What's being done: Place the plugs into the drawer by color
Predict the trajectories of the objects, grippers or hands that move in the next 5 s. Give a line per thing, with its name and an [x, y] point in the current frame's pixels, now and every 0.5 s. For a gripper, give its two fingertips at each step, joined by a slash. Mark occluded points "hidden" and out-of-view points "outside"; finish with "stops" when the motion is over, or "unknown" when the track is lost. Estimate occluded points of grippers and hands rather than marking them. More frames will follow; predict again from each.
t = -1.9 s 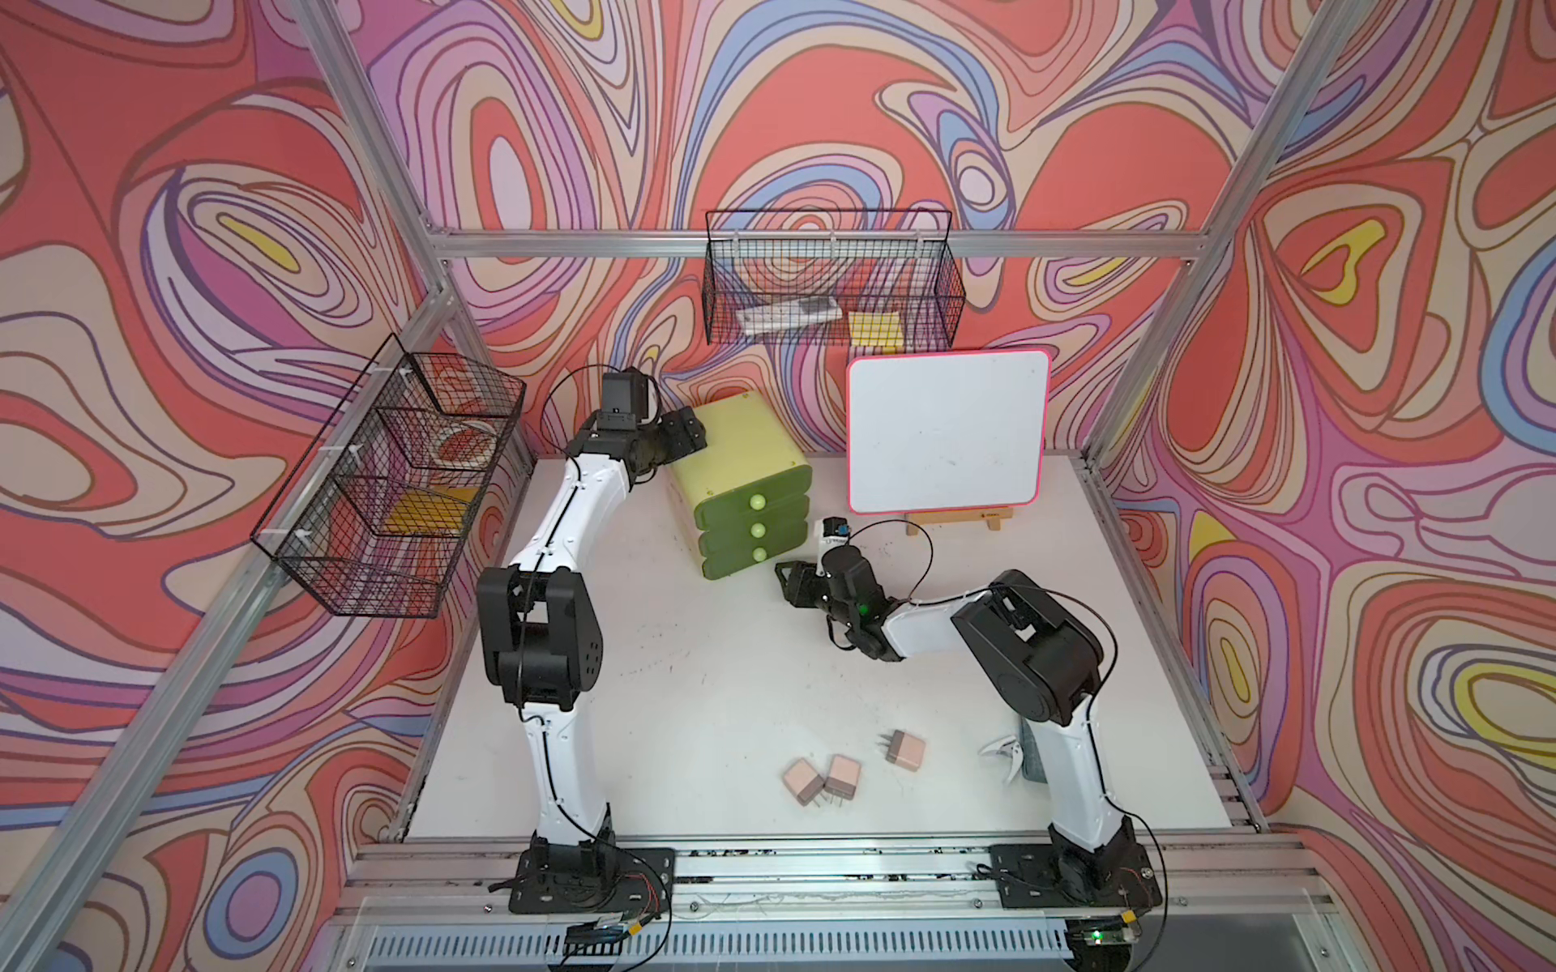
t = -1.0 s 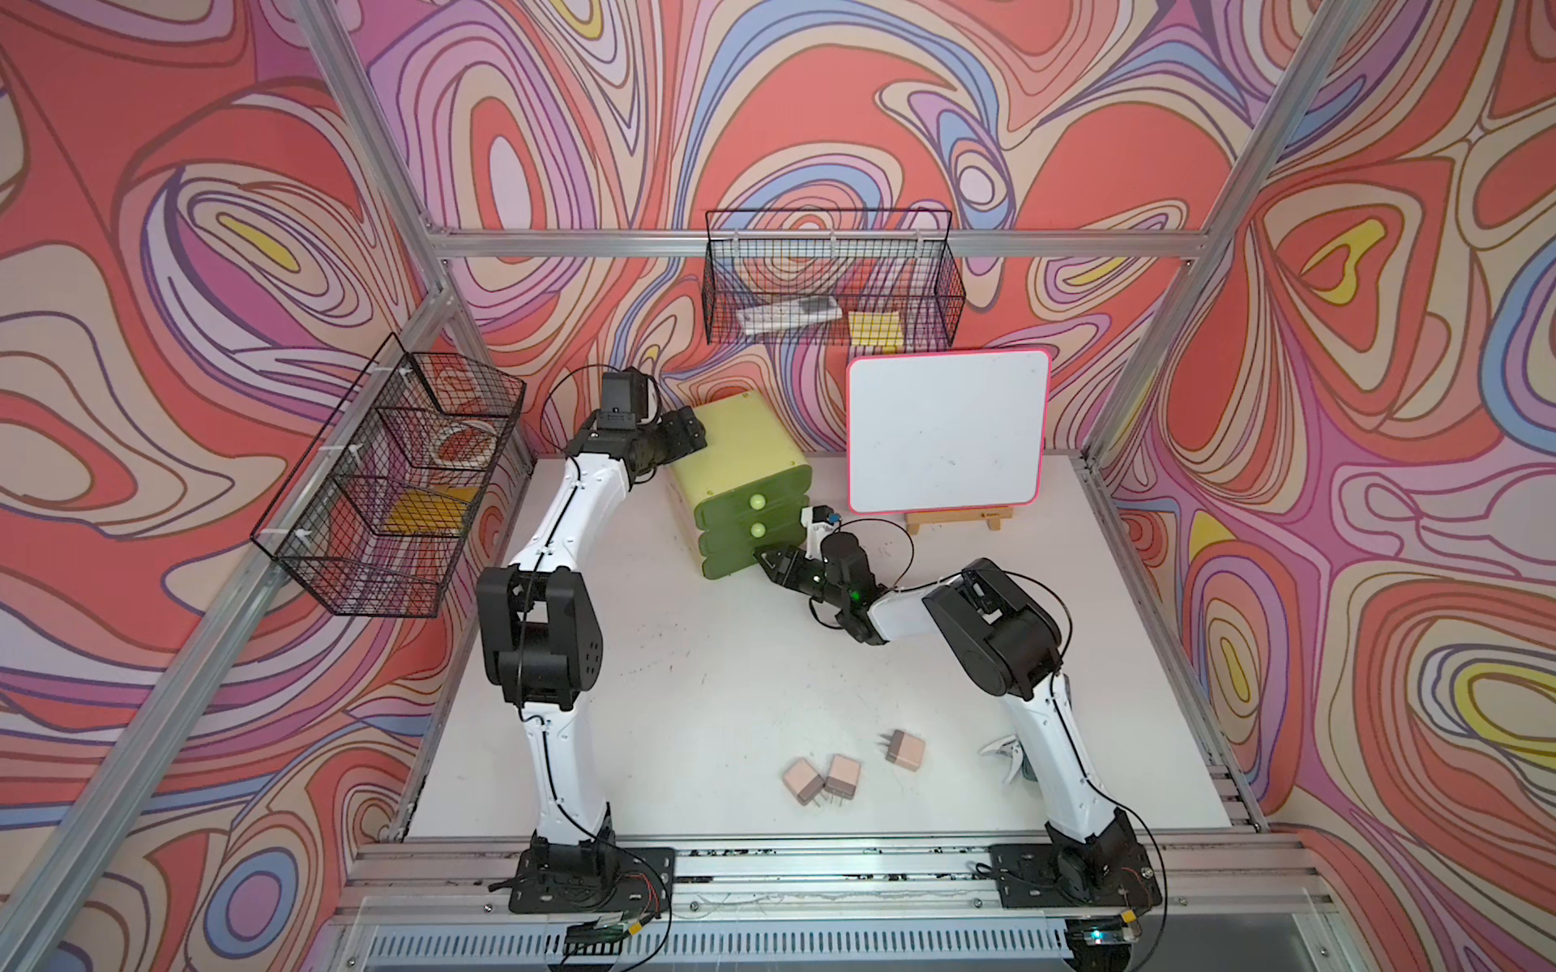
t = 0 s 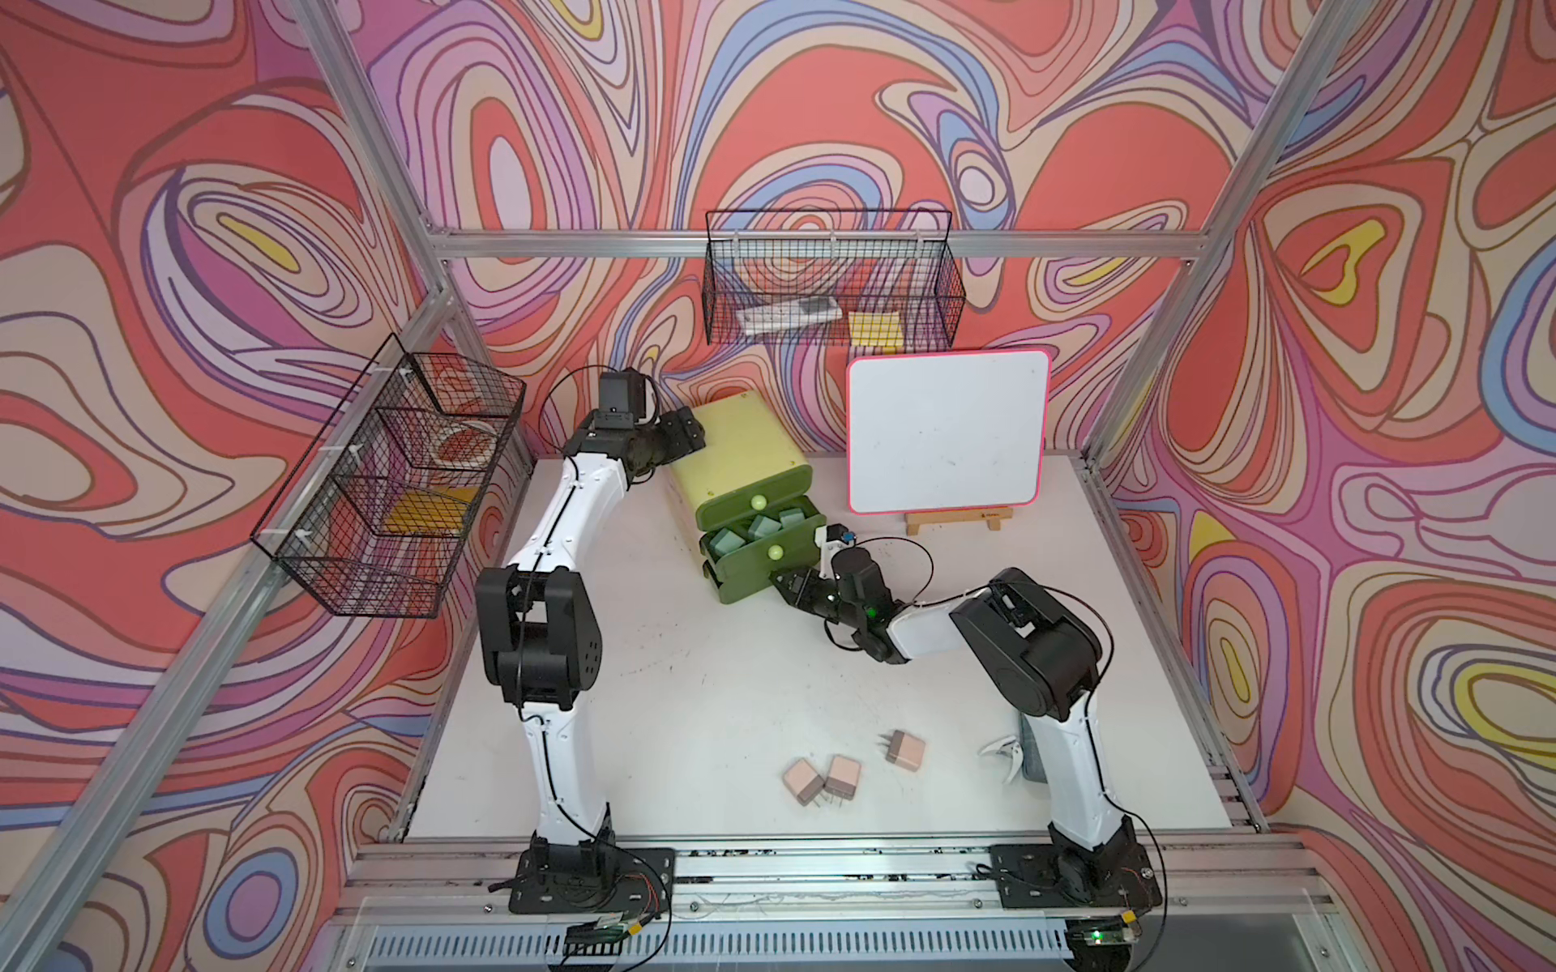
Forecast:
right gripper: [773, 583]/[783, 571] [793, 610]/[803, 596] [785, 580]/[795, 568] [772, 569]/[787, 557] [769, 573]/[784, 561] [768, 570]/[783, 557] [764, 555]/[779, 543] [761, 546]/[775, 535] [756, 539]/[770, 528] [753, 561]/[769, 550] [757, 603]/[773, 593]

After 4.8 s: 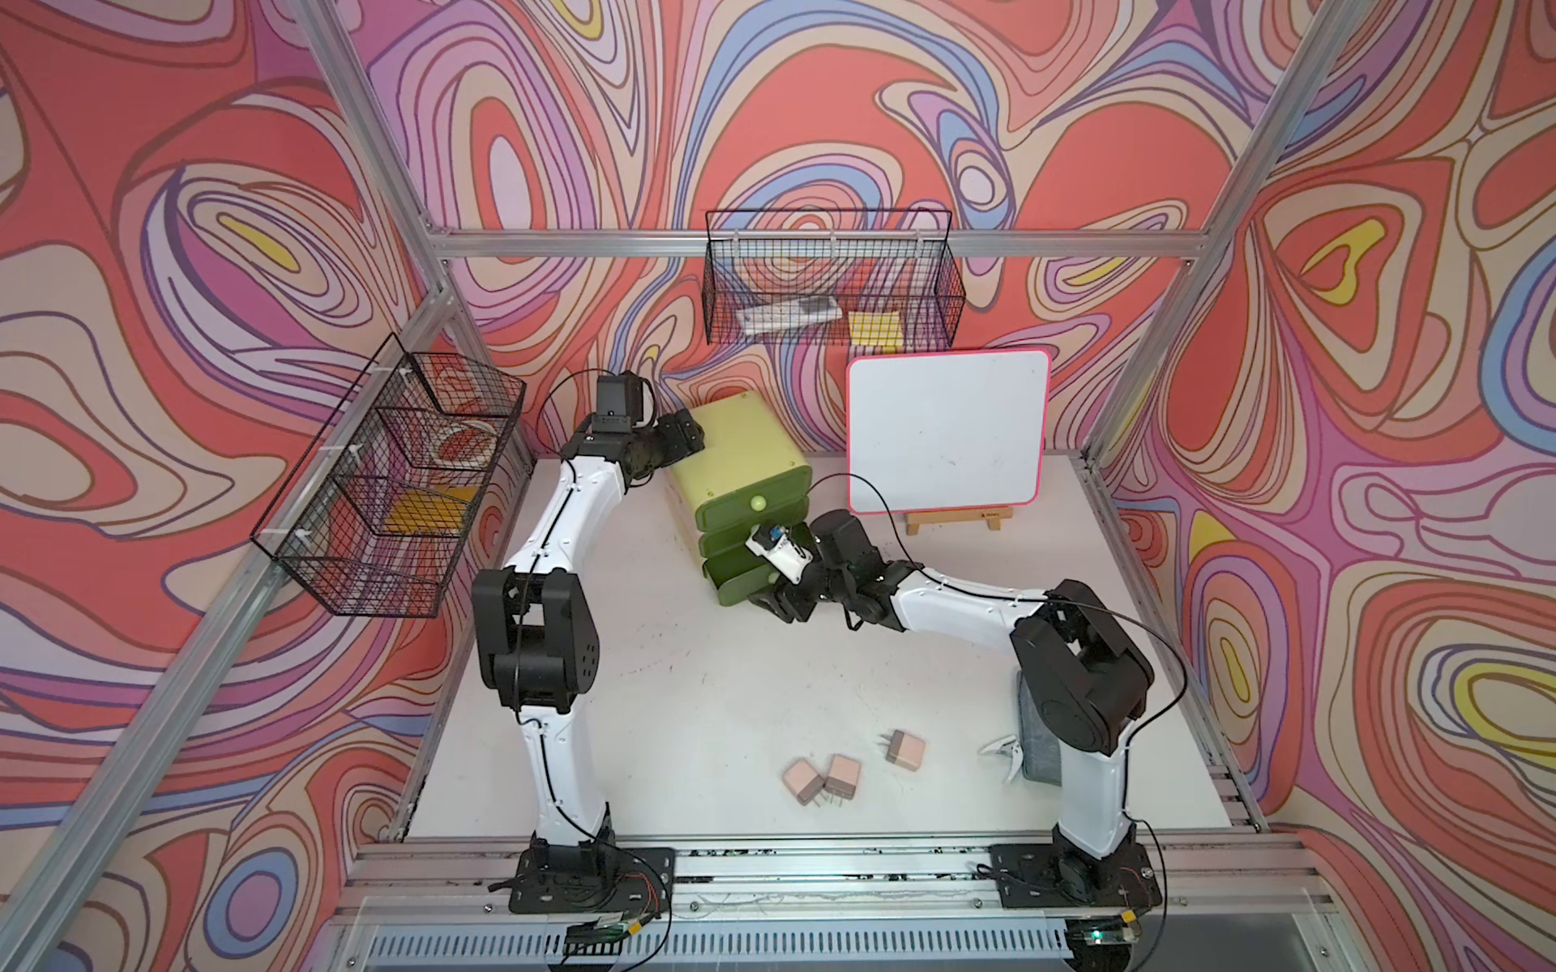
right gripper: [756, 600]/[773, 590] [760, 607]/[773, 597] [770, 610]/[778, 597] [777, 618]/[784, 604] [788, 646]/[793, 629] [776, 620]/[788, 610] [870, 746]/[861, 712] [885, 774]/[878, 736] [866, 760]/[861, 725] [822, 707]/[824, 682] [777, 654]/[788, 639]

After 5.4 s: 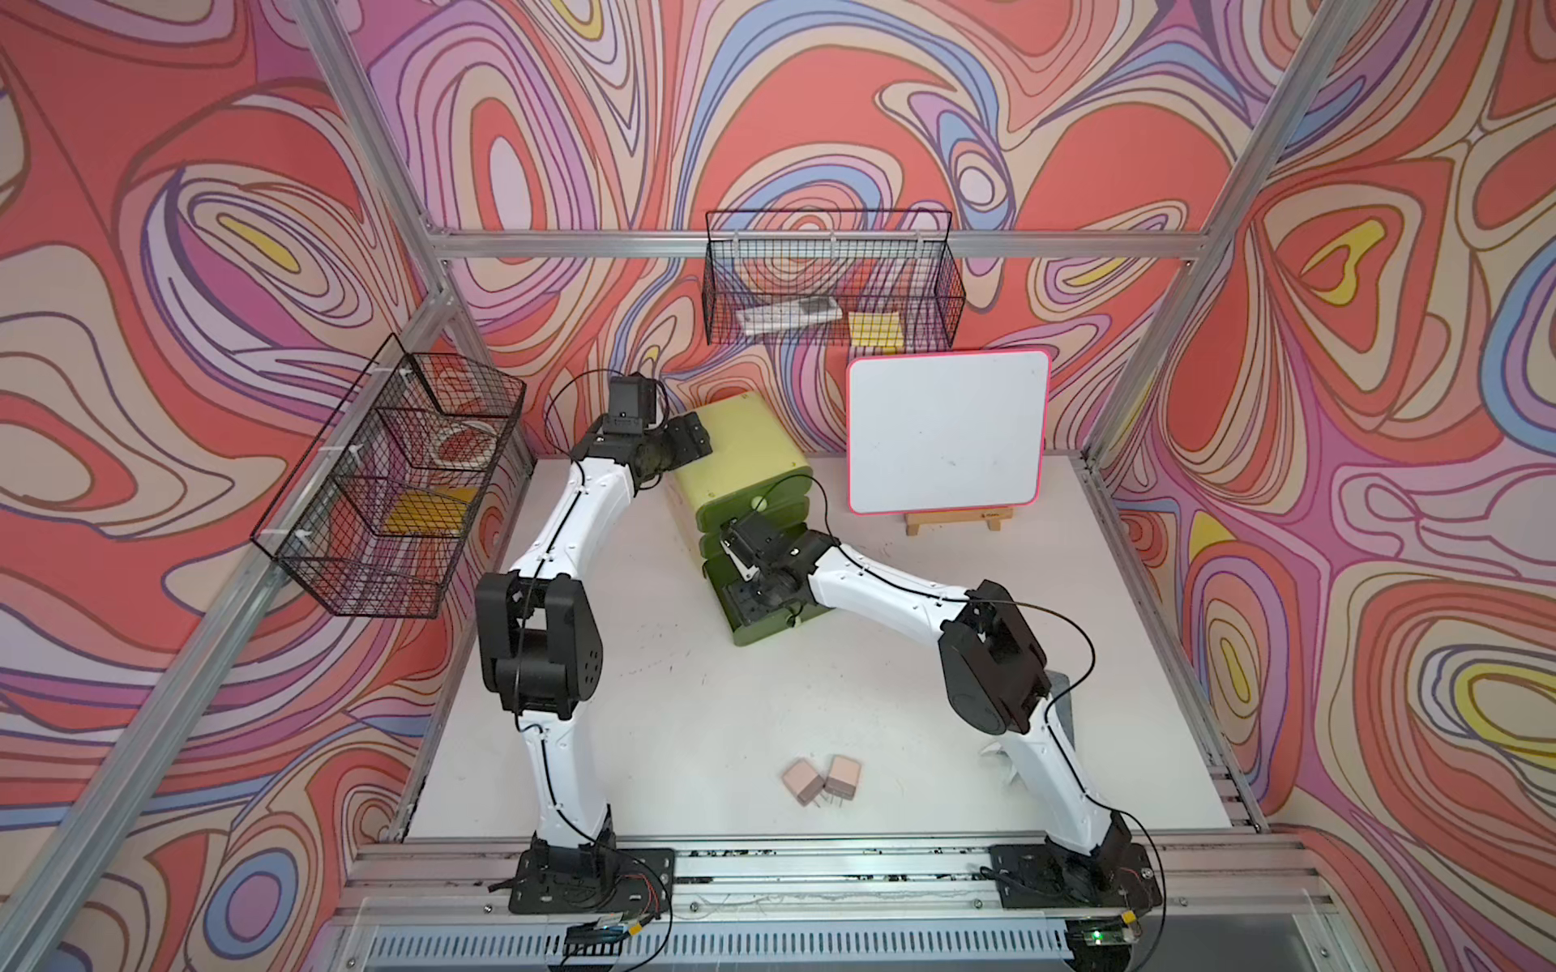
right gripper: [742, 612]/[759, 605] [736, 619]/[757, 610] [732, 625]/[757, 615] [804, 712]/[796, 681] [830, 800]/[809, 764] [851, 821]/[827, 782] [836, 804]/[817, 773] [798, 682]/[784, 652] [766, 610]/[788, 600] [763, 610]/[790, 600] [781, 722]/[779, 697]

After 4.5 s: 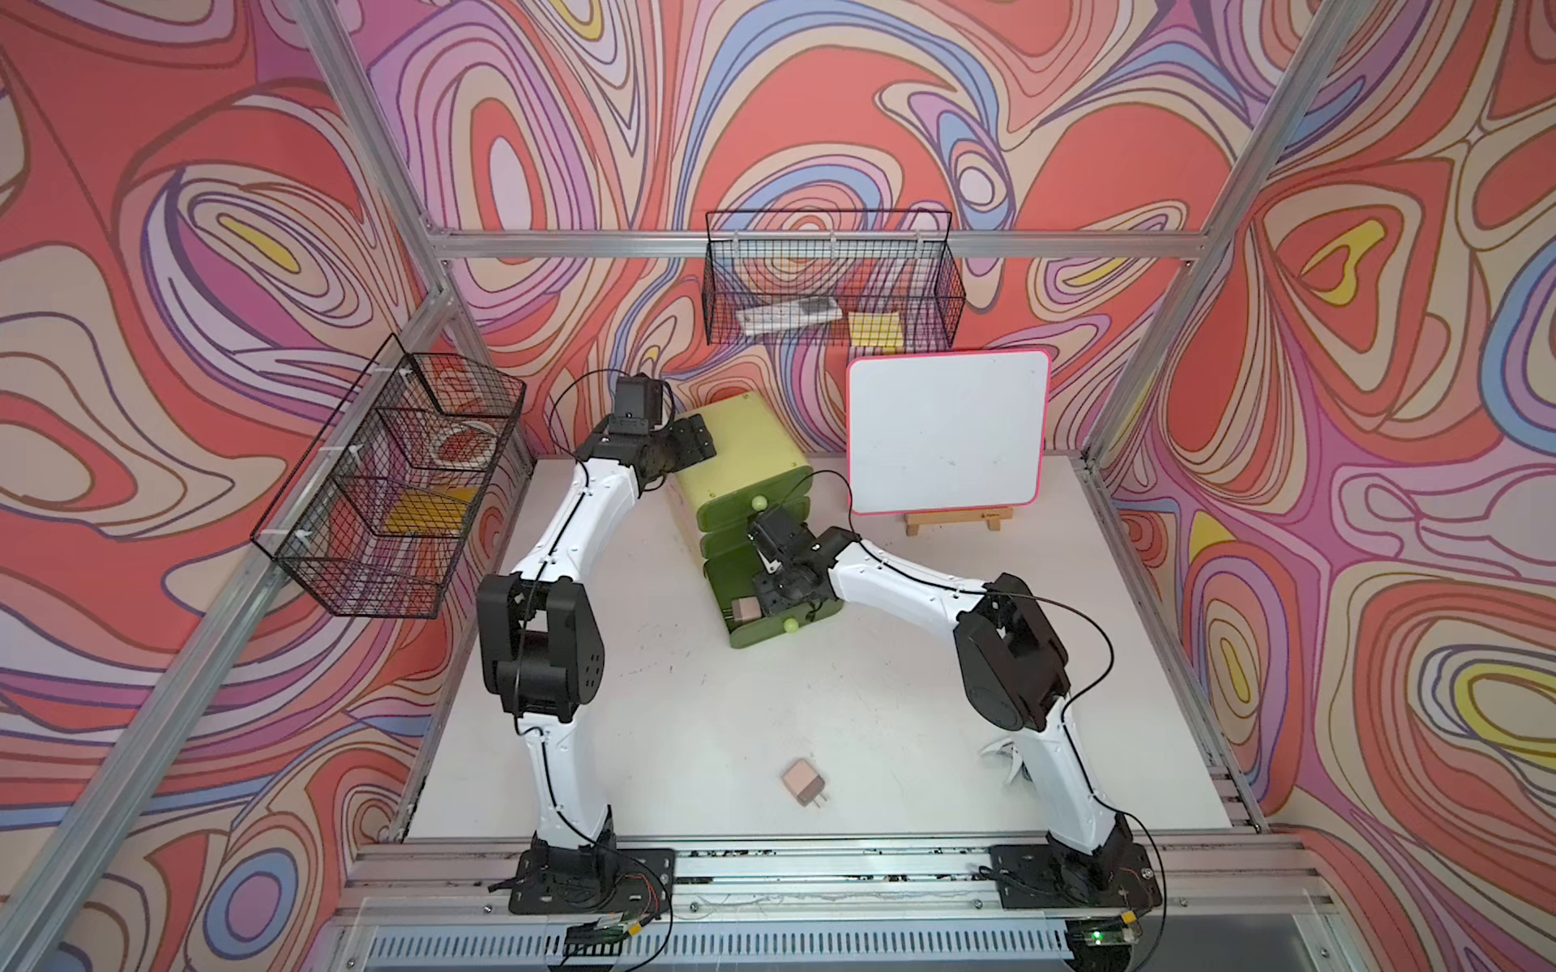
pink plug: [746, 607] [746, 607] [746, 607] [746, 607] [746, 607] [746, 607] [746, 607] [746, 607] [746, 607] [744, 596] [732, 570]
pink plug: hidden hidden [773, 598] [773, 598] [773, 598] [773, 598] [773, 598] [773, 598] [773, 598] [771, 586] [757, 562]
pink plug: [802, 780] hidden hidden hidden hidden hidden [795, 573] [795, 573] [795, 573] [791, 562] hidden
right gripper: [763, 610]/[790, 600] [781, 722]/[779, 697] [795, 804]/[772, 768] [796, 751]/[781, 720] [789, 645]/[798, 626] [785, 588]/[807, 576] [792, 590]/[812, 576] [800, 673]/[790, 646] [788, 701]/[780, 675] [777, 674]/[772, 647] [758, 637]/[757, 610]

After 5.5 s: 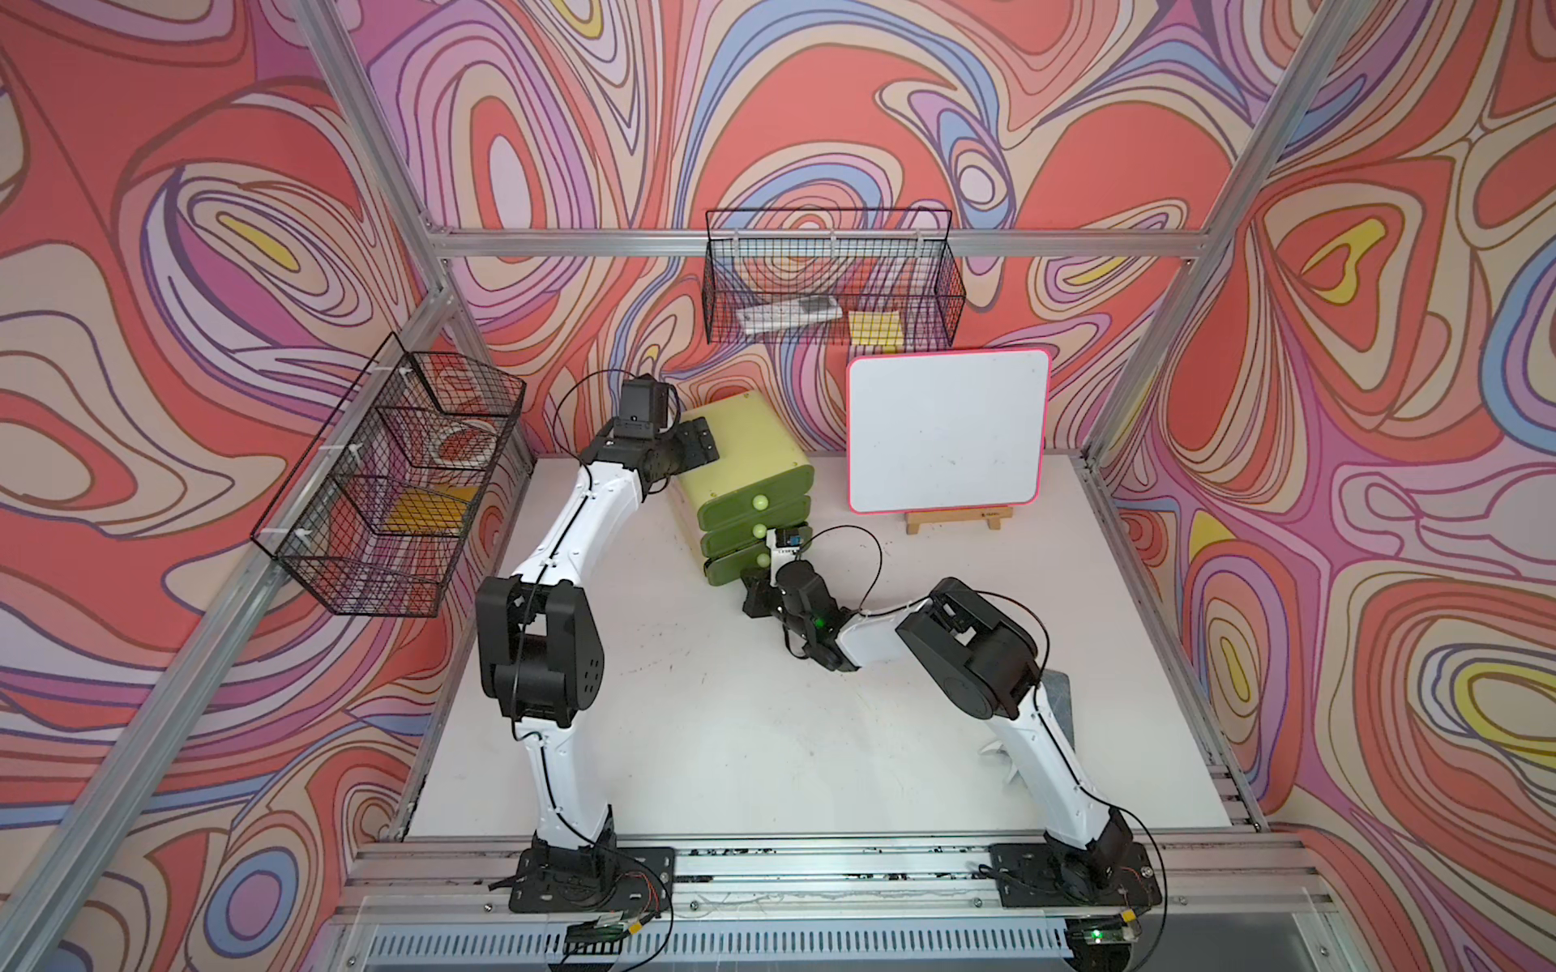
left gripper: [717, 457]/[705, 420] [720, 459]/[708, 423] [702, 461]/[688, 425] [704, 463]/[688, 428] [713, 460]/[694, 429] [715, 462]/[694, 431] [713, 470]/[691, 440] [714, 475]/[694, 445] [703, 518]/[691, 485] [687, 619]/[682, 582] [679, 645]/[678, 608]
right gripper: [744, 607]/[749, 583] [744, 603]/[744, 578] [784, 497]/[786, 479] [793, 454]/[795, 440] [789, 456]/[792, 443] [792, 466]/[796, 452] [791, 485]/[795, 472] [790, 493]/[797, 481] [827, 529]/[822, 504] [896, 584]/[893, 550] [950, 587]/[1009, 578]

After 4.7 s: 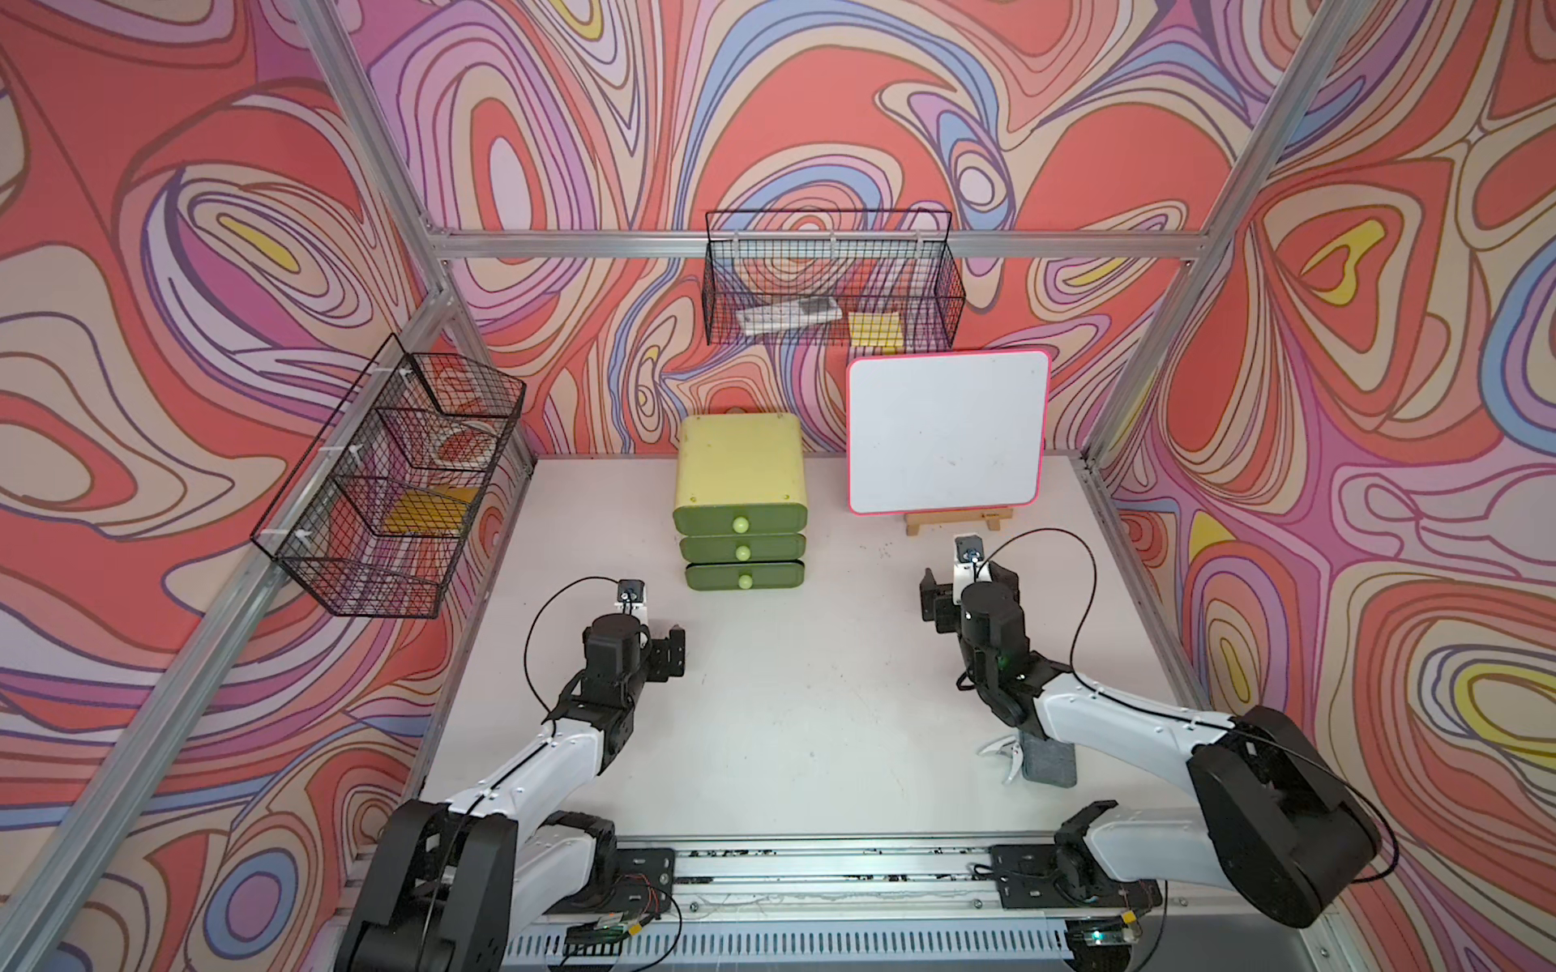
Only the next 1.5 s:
left gripper: [681, 668]/[678, 629] [676, 635]/[675, 598] [666, 626]/[663, 590] [664, 625]/[661, 586]
right gripper: [926, 605]/[929, 571] [963, 583]/[1027, 576] [983, 590]/[990, 556] [977, 590]/[982, 556]

